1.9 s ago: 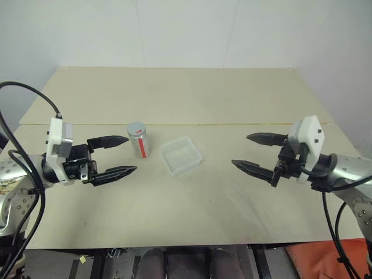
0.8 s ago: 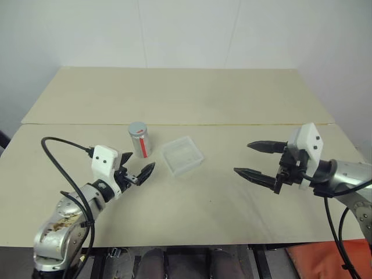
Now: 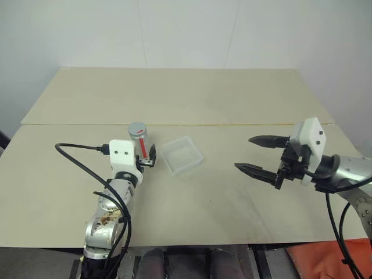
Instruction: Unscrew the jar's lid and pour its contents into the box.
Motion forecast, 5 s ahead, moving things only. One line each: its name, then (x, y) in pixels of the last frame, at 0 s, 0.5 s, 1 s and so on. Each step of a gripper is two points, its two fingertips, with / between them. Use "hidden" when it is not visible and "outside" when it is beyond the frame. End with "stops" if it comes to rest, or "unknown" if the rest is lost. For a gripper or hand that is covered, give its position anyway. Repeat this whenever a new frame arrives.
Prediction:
silver jar with red stripe: (141, 142) (141, 142) (142, 141) (142, 141) (141, 141) (142, 141) (142, 138) (138, 117) (158, 128) (169, 128) (167, 128)
grey lid with red arrow: (137, 128) (138, 128) (140, 127) (139, 127) (138, 127) (139, 127) (139, 125) (134, 99) (155, 109) (166, 110) (165, 111)
left gripper: (127, 142)/(154, 144) (131, 141)/(158, 142) (132, 138)/(158, 139) (130, 136)/(156, 136) (130, 133)/(155, 132) (132, 131)/(152, 131) (134, 130)/(149, 130) (138, 105)/(151, 112) (164, 117)/(169, 131) (173, 118)/(178, 133) (173, 118)/(178, 133)
right gripper: (248, 140)/(234, 164) (249, 138)/(235, 162) (251, 138)/(236, 163) (250, 139)/(236, 164) (249, 140)/(235, 165) (248, 140)/(234, 166) (248, 140)/(234, 166) (235, 123)/(221, 151) (194, 93)/(180, 120) (167, 96)/(151, 120) (163, 98)/(149, 117)

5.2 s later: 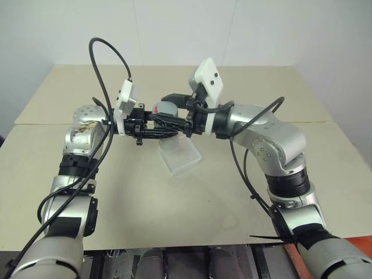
silver jar with red stripe: (167, 128) (168, 145) (163, 159) (154, 138) (159, 136) (163, 134) (162, 133) (159, 133) (160, 133) stops
grey lid with red arrow: (165, 111) (167, 128) (163, 139) (153, 120) (157, 118) (161, 116) stops
left gripper: (173, 118)/(178, 133) (178, 136)/(178, 153) (175, 148)/(172, 166) (164, 127)/(166, 144) (167, 125)/(170, 140) (170, 123)/(174, 137) stops
right gripper: (161, 99)/(149, 116) (156, 118)/(156, 138) (153, 128)/(166, 151) (178, 97)/(171, 123) (169, 97)/(158, 121) (160, 98)/(144, 120) (168, 100)/(152, 122) (184, 101)/(170, 122) (176, 99)/(164, 122) (157, 99)/(144, 123) (158, 100)/(145, 123)

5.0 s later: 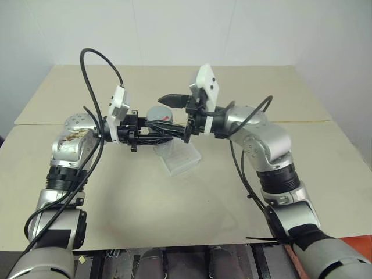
right gripper: (158, 100)/(145, 123) (186, 96)/(173, 117) (173, 95)/(161, 119) (157, 96)/(144, 120) (153, 99)/(141, 122) (156, 100)/(145, 124) (163, 101)/(152, 125) (172, 102)/(161, 126) (174, 105)/(165, 131) (164, 104)/(155, 128) (155, 104)/(145, 124)

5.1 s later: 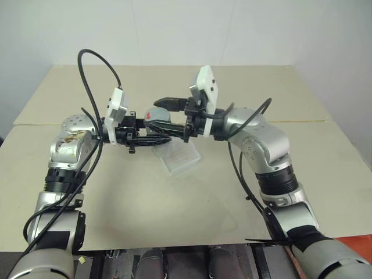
silver jar with red stripe: (160, 135) (161, 137) (161, 140) (162, 144) (158, 144) (157, 135) (158, 119) (165, 111) (176, 113) (177, 115) (156, 101)
grey lid with red arrow: (158, 117) (158, 119) (160, 122) (162, 122) (195, 116) (219, 129) (238, 156) (242, 154) stops
left gripper: (167, 124)/(171, 139) (169, 127)/(172, 142) (170, 129)/(173, 145) (171, 134)/(173, 151) (166, 135)/(169, 150) (163, 125)/(168, 138) (162, 109)/(170, 120) (171, 107)/(178, 113) (186, 117)/(189, 113) (184, 115)/(188, 112) (157, 96)/(166, 94)
right gripper: (153, 103)/(144, 123) (152, 107)/(145, 126) (153, 110)/(147, 130) (154, 111)/(151, 131) (192, 105)/(183, 121) (219, 120)/(207, 130) (237, 149)/(226, 154) (238, 126)/(223, 142) (233, 121)/(222, 139) (233, 121)/(221, 139) (231, 121)/(219, 138)

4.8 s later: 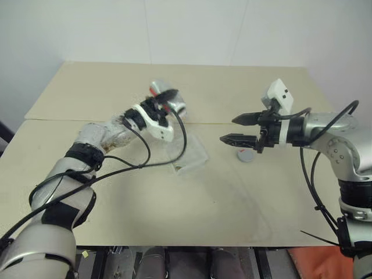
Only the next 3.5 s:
silver jar with red stripe: (168, 100) (138, 103) (143, 128) (144, 137) (141, 138) (139, 139) stops
left gripper: (173, 96)/(178, 91) (133, 95)/(149, 98) (138, 118)/(153, 124) (139, 127)/(153, 132) (133, 131)/(157, 138) (130, 139)/(155, 148) (121, 144)/(142, 159) (102, 120)/(109, 151)
right gripper: (231, 121)/(220, 138) (231, 120)/(219, 138) (233, 121)/(220, 141) (233, 121)/(220, 141) (233, 121)/(220, 141) (229, 121)/(217, 142) (228, 125)/(217, 146) (234, 128)/(224, 151)

